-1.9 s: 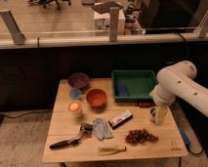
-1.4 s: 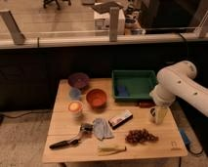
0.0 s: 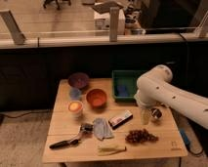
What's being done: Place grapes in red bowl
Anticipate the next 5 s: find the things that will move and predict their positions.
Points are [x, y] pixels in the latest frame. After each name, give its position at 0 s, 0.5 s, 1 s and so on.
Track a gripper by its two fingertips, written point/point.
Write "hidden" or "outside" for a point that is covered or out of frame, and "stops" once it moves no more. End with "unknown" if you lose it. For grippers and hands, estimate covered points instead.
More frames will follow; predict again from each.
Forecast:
robot's right gripper: [145, 122]/[137, 100] [135, 122]/[126, 101] [134, 122]/[123, 101] [132, 122]/[120, 103] [131, 123]/[119, 105] [130, 125]/[117, 107] [130, 126]/[117, 109] [133, 126]/[120, 109] [137, 130]/[125, 111] [141, 138]/[131, 117] [141, 143]/[133, 122]

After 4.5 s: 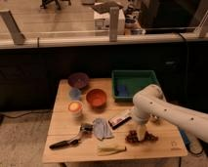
bunch of dark red grapes: [140, 136] [139, 134] [138, 132] [137, 129] [136, 127] [135, 125] [134, 122] [131, 121] [127, 119] [124, 117] [120, 116]
robot's right gripper: [141, 138]/[131, 117] [141, 143]/[133, 122] [139, 141]/[134, 128] [136, 135]/[136, 133] [136, 130]/[135, 129] [136, 127]/[135, 126] [133, 126]/[132, 123] [129, 119]/[128, 118] [122, 114]/[122, 113] [119, 113]/[117, 110] [121, 118]/[114, 105]

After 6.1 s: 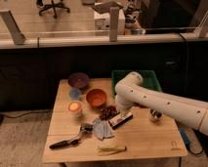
robot's right gripper: [124, 115]/[121, 110] [120, 114]/[115, 108] [116, 115]/[104, 99] [115, 115]/[103, 98] [117, 116]/[107, 98] [117, 118]/[109, 99] [116, 118]/[110, 100] [115, 117]/[109, 100] [113, 116]/[110, 106] [112, 111]/[111, 110] [112, 109]/[112, 108]

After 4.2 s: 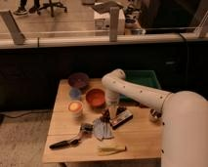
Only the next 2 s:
bunch of dark red grapes: [112, 114] [112, 112] [112, 109] [111, 106] [111, 100]
robot's right gripper: [112, 114]/[110, 108] [112, 111]/[112, 110] [112, 107]/[112, 106] [113, 103]/[113, 102] [112, 97]/[112, 96]

